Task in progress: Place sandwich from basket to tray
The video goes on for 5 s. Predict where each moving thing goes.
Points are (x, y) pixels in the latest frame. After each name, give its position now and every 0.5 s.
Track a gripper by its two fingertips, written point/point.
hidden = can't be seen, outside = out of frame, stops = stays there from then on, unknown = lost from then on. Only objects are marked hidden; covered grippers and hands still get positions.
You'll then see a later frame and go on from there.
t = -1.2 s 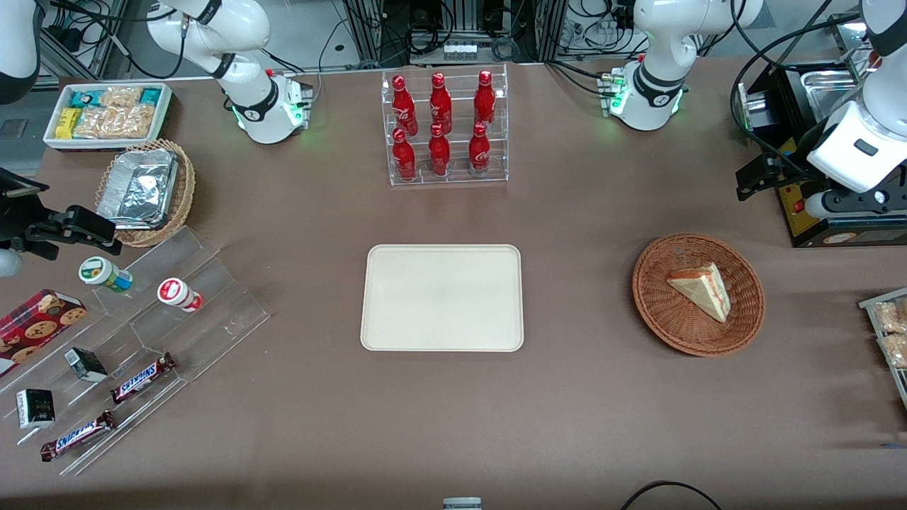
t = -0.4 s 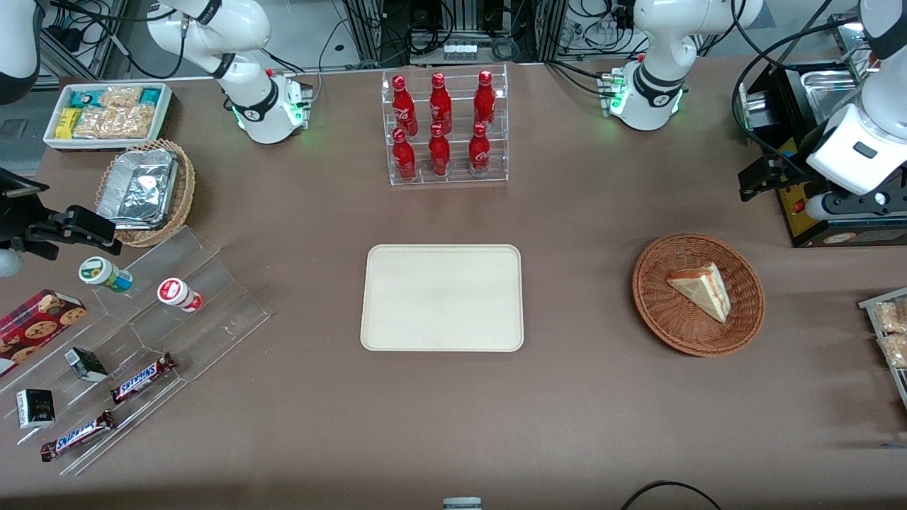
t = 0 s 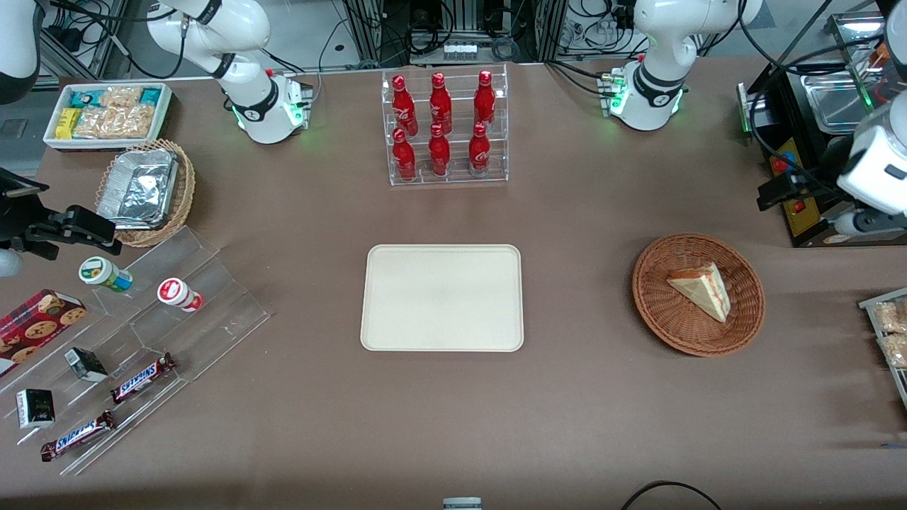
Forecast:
triangular sandwich: (701, 289) (701, 289) (701, 289) (701, 289) (701, 289) (702, 289) (710, 282) (636, 294) (561, 305) (502, 303) (486, 297)
gripper: (762, 205)/(818, 197) (750, 239)/(795, 221) (741, 271)/(773, 244) (715, 300)/(738, 270) (701, 298)/(723, 269) (695, 292)/(712, 270) (709, 283)/(720, 270) (654, 288)/(669, 279) (560, 281)/(576, 278) (498, 277)/(514, 276) (479, 285)/(494, 285)

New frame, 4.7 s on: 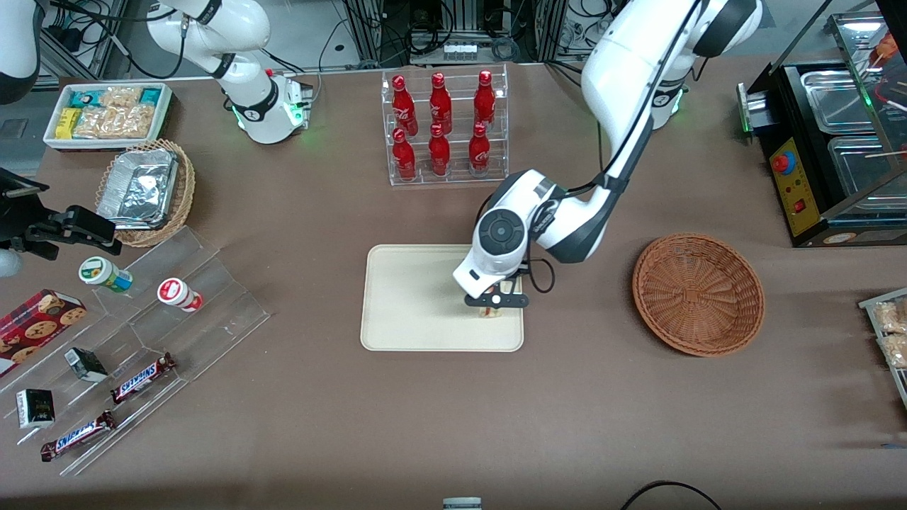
gripper: (487, 275)/(503, 275) (480, 287)/(495, 287) (478, 288)/(497, 287) (472, 291)/(499, 289) (536, 294)/(581, 285) (657, 278)/(704, 262) (718, 224)/(770, 212) (745, 190)/(806, 187) stops

